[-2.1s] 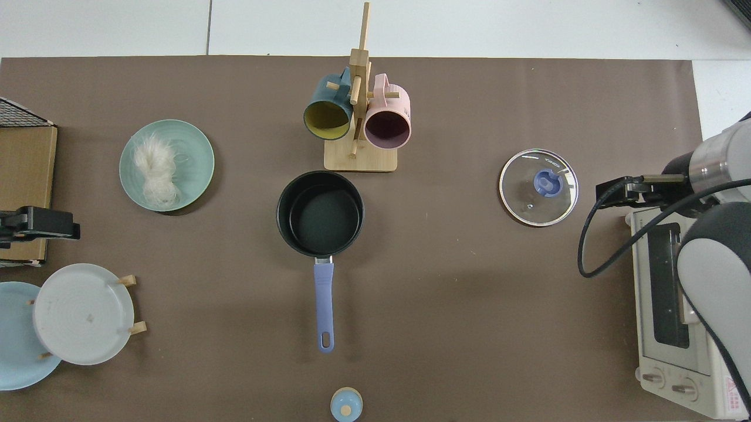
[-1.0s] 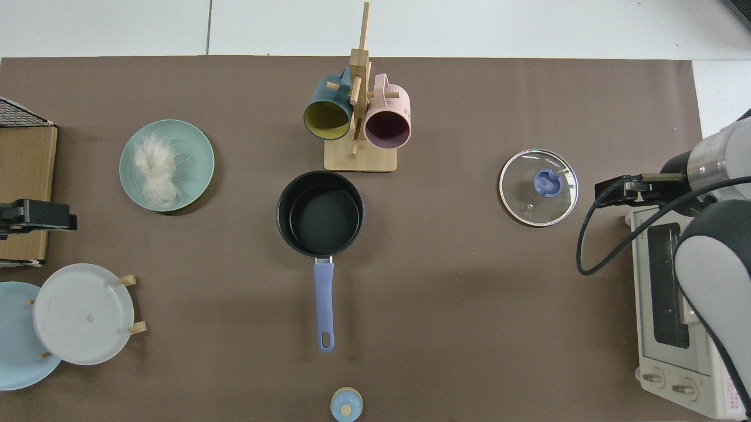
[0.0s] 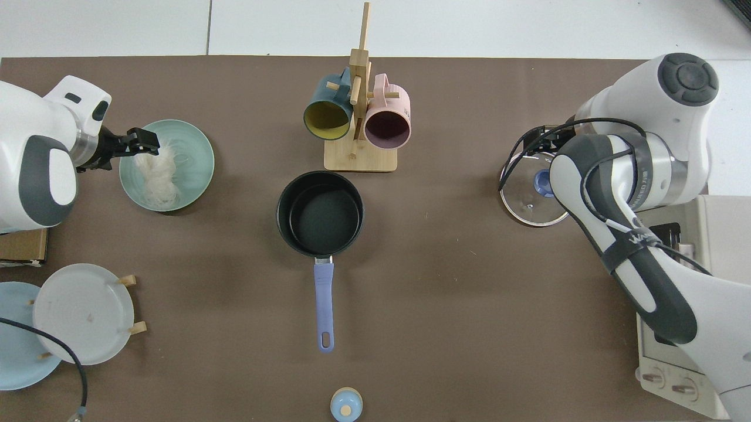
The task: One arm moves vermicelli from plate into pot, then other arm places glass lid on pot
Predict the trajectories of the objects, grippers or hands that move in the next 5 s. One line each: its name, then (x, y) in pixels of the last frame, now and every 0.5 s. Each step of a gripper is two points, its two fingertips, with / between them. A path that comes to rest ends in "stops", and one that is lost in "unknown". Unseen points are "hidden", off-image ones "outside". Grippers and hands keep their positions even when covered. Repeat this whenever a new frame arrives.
white vermicelli bundle: (156, 170) (156, 170) (157, 173) (158, 176) (213, 191) (291, 214) (320, 219) (326, 222) (327, 213) stops
glass lid with blue knob: (539, 188) (539, 188) (539, 188) (539, 188) (540, 183) (543, 177) (571, 189) (604, 220) (569, 228) (422, 223) (384, 219)
robot's left gripper: (153, 151)/(108, 164) (174, 152)/(132, 163) (180, 157)/(144, 166) (167, 161)/(148, 166) (174, 161)/(154, 165) (297, 189)/(279, 195) (328, 197)/(311, 202) (332, 207)/(317, 213) (322, 195)/(284, 210) (224, 174)/(171, 189) (114, 185)/(51, 195)
robot's right gripper: (579, 152)/(535, 150) (569, 170)/(527, 168) (569, 179)/(527, 177) (568, 186)/(527, 183) (561, 182)/(533, 180) (567, 171)/(537, 169) (608, 188)/(572, 186) (651, 218)/(609, 216) (614, 220)/(572, 221) (457, 220)/(415, 219) (358, 210)/(323, 210)

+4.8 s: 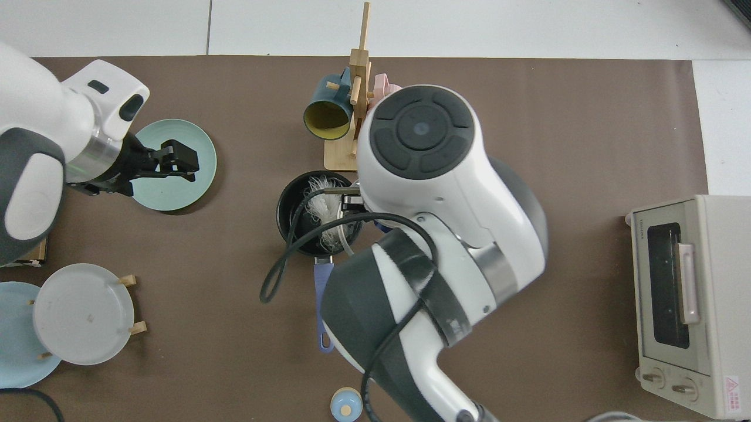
glass lid with blue knob: (384, 219) hidden hidden hidden hidden hidden (316, 213) stops
robot's left gripper: (153, 181)/(92, 193) (90, 189)/(28, 196) (103, 185)/(41, 193) stops
robot's right gripper: (386, 209)/(349, 207) (347, 206)/(314, 206) (341, 198)/(310, 198) (333, 205)/(301, 206) (333, 205)/(301, 206) (341, 203)/(294, 204) (388, 180)/(328, 176) (581, 178)/(510, 175) (677, 207)/(611, 202) (662, 236)/(604, 232) (667, 224)/(611, 220)

